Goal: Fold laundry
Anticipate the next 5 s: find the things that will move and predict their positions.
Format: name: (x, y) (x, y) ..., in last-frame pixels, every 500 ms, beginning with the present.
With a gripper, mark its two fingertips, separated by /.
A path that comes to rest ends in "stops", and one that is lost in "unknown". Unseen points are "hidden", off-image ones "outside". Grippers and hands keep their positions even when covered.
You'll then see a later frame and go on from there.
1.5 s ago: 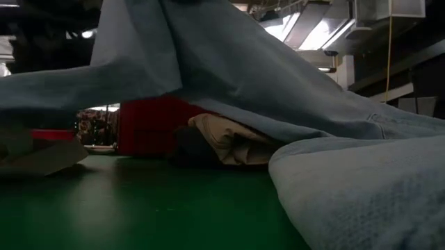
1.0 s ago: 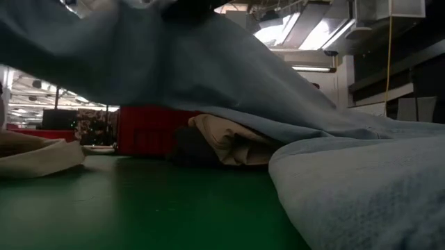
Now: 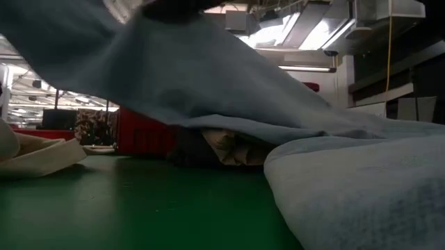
light blue jeans: (278, 122) (284, 131) (291, 139) (296, 146) stops
right gripper: (141, 12)/(147, 8) outside outside outside outside (200, 106)/(207, 101) (208, 125)/(214, 121) (209, 129)/(215, 125) (208, 129)/(214, 126) (201, 128)/(206, 126) (182, 127)/(188, 126)

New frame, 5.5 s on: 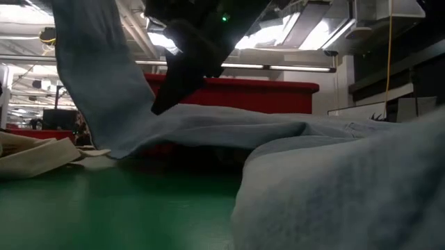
light blue jeans: (289, 149) (291, 151) (293, 155) (296, 159) (301, 160) (305, 161) (306, 162) stops
left gripper: outside outside outside outside outside (252, 82)/(256, 78) (248, 78)/(255, 74) (189, 66)/(196, 63) (122, 91)/(129, 90) (113, 114)/(121, 114) (110, 133)/(119, 132)
right gripper: (152, 111)/(157, 115) (184, 94)/(191, 99) (231, 67)/(239, 74) (271, 44)/(280, 52) (286, 36)/(294, 43) (300, 29)/(307, 34) (298, 27)/(305, 32) (284, 29)/(292, 35) (259, 65)/(264, 72) (253, 106)/(257, 112) (260, 124)/(266, 129)

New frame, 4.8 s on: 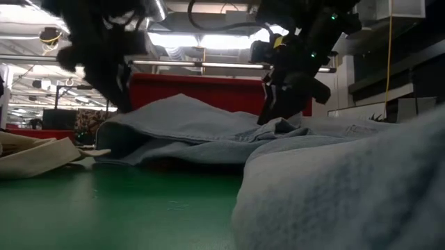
left gripper: (124, 116)/(131, 115) (103, 145)/(112, 144) (138, 117)/(142, 115) (143, 127)/(149, 124) (125, 145)/(134, 142) (126, 140)/(135, 138) (127, 135)/(135, 133) (138, 137)/(147, 134) (150, 139)/(158, 136) (157, 137)/(164, 134) (141, 121)/(148, 119)

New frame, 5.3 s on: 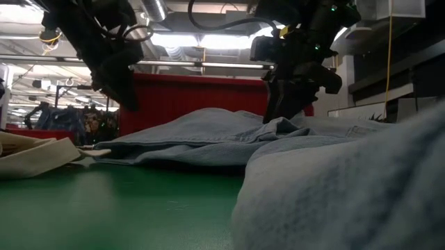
light blue jeans: (311, 166) (311, 166) (311, 166) (311, 166) (312, 166) (314, 164) (316, 161) stops
left gripper: (132, 111)/(138, 109) (111, 135)/(120, 133) (95, 151)/(107, 149) (90, 153)/(105, 150) (97, 146)/(109, 143) (119, 99)/(126, 95) (147, 38)/(152, 35) (171, 23)/(175, 19) (195, 8)/(198, 3) (198, 11)/(202, 6) (198, 11)/(202, 7)
right gripper: (264, 122)/(269, 127) (262, 112)/(268, 116) (259, 102)/(266, 107) (257, 101)/(265, 105) (258, 101)/(266, 105) (256, 86)/(264, 89) (250, 65)/(258, 67) outside outside (207, 25)/(210, 29) (202, 29)/(208, 37)

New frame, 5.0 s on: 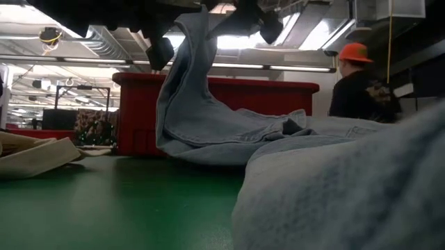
light blue jeans: (317, 159) (318, 159) (324, 156) (339, 151) (350, 161) (352, 166) (353, 170) stops
left gripper: (198, 11)/(202, 7) (195, 21)/(206, 10) (199, 12)/(203, 8) (199, 12)/(203, 8) (200, 11)/(204, 7) (224, 11)/(229, 7) (243, 12)/(248, 8) outside outside (289, 12)/(293, 7) (288, 14)/(292, 9)

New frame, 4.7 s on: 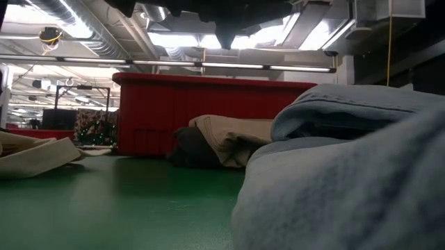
left gripper: (289, 12)/(293, 7) (287, 14)/(291, 10) (288, 14)/(292, 9) (288, 14)/(292, 9) (288, 14)/(292, 9) (289, 12)/(293, 7) (304, 98)/(312, 92) (290, 140)/(298, 133) (291, 138)/(299, 131) (301, 106)/(310, 99) (299, 141)/(307, 133)

